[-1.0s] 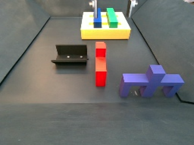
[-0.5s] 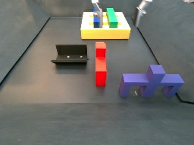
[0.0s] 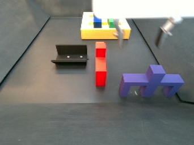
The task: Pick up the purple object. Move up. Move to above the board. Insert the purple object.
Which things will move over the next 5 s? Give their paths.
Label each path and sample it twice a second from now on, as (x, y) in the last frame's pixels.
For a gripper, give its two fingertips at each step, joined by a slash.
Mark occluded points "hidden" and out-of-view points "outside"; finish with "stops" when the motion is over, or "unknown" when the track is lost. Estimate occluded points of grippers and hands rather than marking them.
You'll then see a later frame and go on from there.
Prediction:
purple three-legged block: (152, 81) (152, 81) (152, 81) (152, 81) (153, 81) (156, 80) (157, 80) (158, 78) (159, 71) (171, 41) (170, 6)
gripper: (121, 46)/(157, 46) (135, 58)/(170, 59) (139, 68)/(171, 69) (139, 72)/(171, 72) (141, 75)/(173, 74) (149, 73)/(163, 72) (150, 73)/(164, 73) (150, 73)/(165, 72) (151, 64)/(166, 64) (171, 23)/(191, 23) outside

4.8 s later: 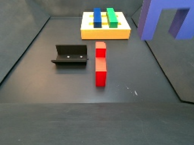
purple three-legged block: (182, 9) (153, 2) hidden hidden hidden (99, 0) (101, 1) (103, 2) (104, 2) (104, 4) (104, 7)

